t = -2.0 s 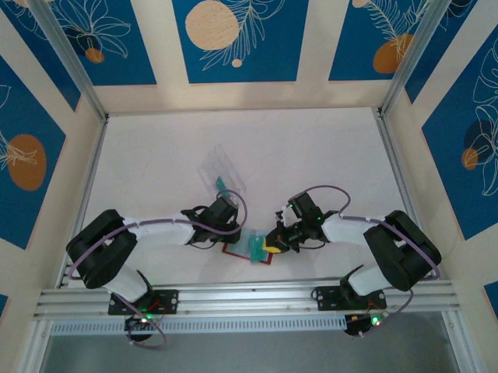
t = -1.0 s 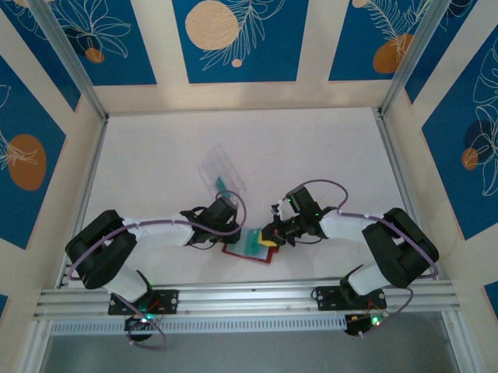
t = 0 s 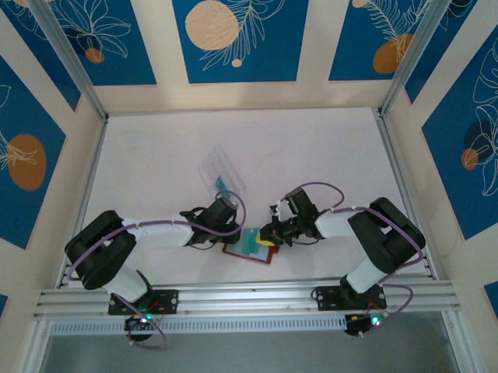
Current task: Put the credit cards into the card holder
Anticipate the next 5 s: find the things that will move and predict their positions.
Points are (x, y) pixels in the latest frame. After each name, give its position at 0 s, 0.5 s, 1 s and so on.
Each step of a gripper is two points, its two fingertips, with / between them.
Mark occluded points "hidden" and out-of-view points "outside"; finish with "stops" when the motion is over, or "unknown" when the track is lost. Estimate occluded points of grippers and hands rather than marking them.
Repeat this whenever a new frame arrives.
red card holder: (250, 245) (249, 245) (246, 245) (243, 245) (241, 246) (240, 249) (235, 255) (235, 255) (239, 252) stops
teal credit card: (251, 241) (247, 240) (243, 242) (239, 243) (236, 244) (235, 247) (230, 253) (230, 253) (234, 250) stops
robot's left gripper: (232, 234)/(237, 235) (231, 234)/(237, 235) (230, 236)/(236, 236) (225, 236)/(230, 236) (219, 242)/(225, 242) (217, 246)/(223, 246) (211, 250)/(218, 250) (207, 249)/(215, 249) (208, 252)/(215, 252) (215, 250)/(216, 250) (218, 249)/(219, 249)
robot's right gripper: (257, 240)/(258, 240) (255, 240)/(255, 240) (249, 242)/(250, 242) (243, 242)/(244, 242) (241, 240)/(244, 242) (241, 241)/(243, 242) (240, 243)/(242, 244) (242, 240)/(243, 241) (247, 237)/(249, 237) (242, 239)/(246, 239) (240, 242)/(243, 242)

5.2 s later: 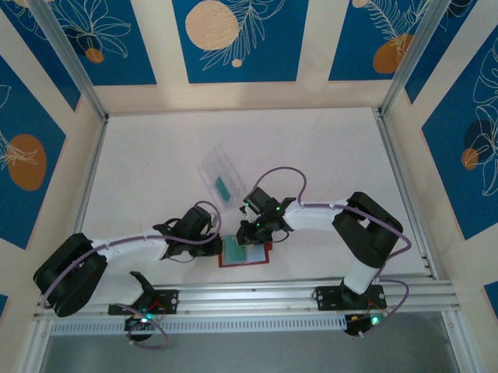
red card holder: (243, 250) (244, 250) (244, 250) (245, 250) (245, 250) (247, 249) (247, 249) (249, 249) (252, 248) stops
robot's left gripper: (221, 249)/(222, 249) (221, 248)/(222, 248) (222, 248)/(223, 248) (222, 248)/(223, 248) (222, 248)/(224, 248) (224, 248)/(226, 248) (224, 248)/(226, 248) (228, 246)/(230, 246) stops
robot's right gripper: (239, 243)/(242, 243) (236, 244)/(239, 244) (249, 241)/(256, 240) (258, 240)/(266, 238) (260, 239)/(263, 238) (260, 238)/(260, 237) (259, 238)/(260, 237) (261, 238)/(265, 237) (265, 241)/(277, 238) (270, 243)/(285, 241) (281, 243)/(296, 242)

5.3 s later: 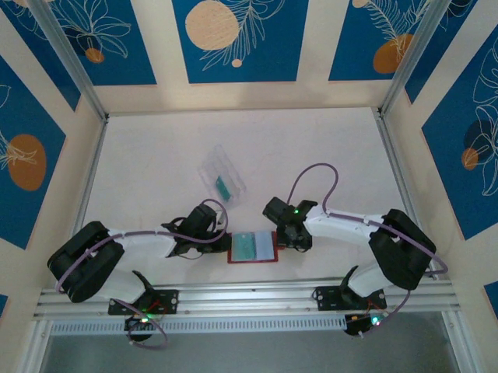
red card holder: (253, 247) (253, 247) (254, 246) (255, 246) (255, 246) (253, 244) (250, 243) (247, 241) stops
robot's left gripper: (230, 245)/(231, 245) (230, 245)/(231, 245) (232, 245)/(233, 245) (232, 245)/(233, 245) (233, 244)/(235, 244) (236, 243)/(238, 243) (224, 245)/(228, 244) (208, 249)/(212, 248) (207, 248)/(211, 247) (216, 235)/(220, 235) (233, 231)/(237, 232)
robot's right gripper: (285, 242)/(301, 242) (283, 245)/(295, 246) (286, 245)/(294, 246) (291, 244)/(292, 244) (275, 238)/(275, 238) (245, 235)/(246, 235) (232, 235)/(232, 235) (225, 236)/(226, 236) (217, 234)/(227, 234) (239, 217)/(249, 217) (254, 233)/(266, 235)

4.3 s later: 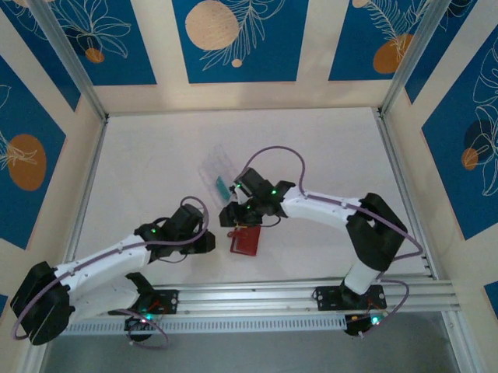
red card holder: (245, 239) (245, 238) (246, 238) (253, 233) (271, 227) (276, 231) (268, 232) stops
robot's left gripper: (208, 243)/(213, 242) (230, 230)/(235, 230) (232, 235)/(236, 235) (233, 235)/(237, 235) (219, 233)/(225, 233) (212, 236)/(218, 235) (213, 237)/(221, 236) (248, 223)/(258, 224) (252, 227)/(262, 230) stops
robot's right gripper: (223, 224)/(234, 224) (253, 228)/(265, 230) (250, 236)/(262, 238) (244, 240)/(248, 241) (284, 217)/(287, 217) (269, 233)/(279, 229) (262, 214)/(273, 213) (282, 220)/(290, 221) (282, 220)/(286, 221) (284, 222)/(285, 222) (280, 222)/(281, 223)

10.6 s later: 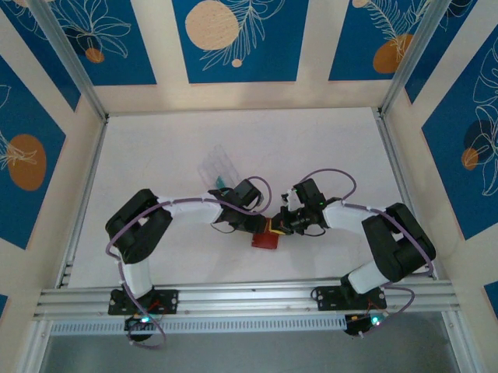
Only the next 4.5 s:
robot's right gripper: (270, 229)/(270, 230) (270, 230)/(270, 230) (269, 231)/(270, 231) (273, 239)/(277, 239) (274, 234)/(285, 235) (270, 233)/(282, 233) (275, 228)/(287, 229) (276, 228)/(289, 228) (270, 228)/(280, 227) (275, 232)/(282, 230)

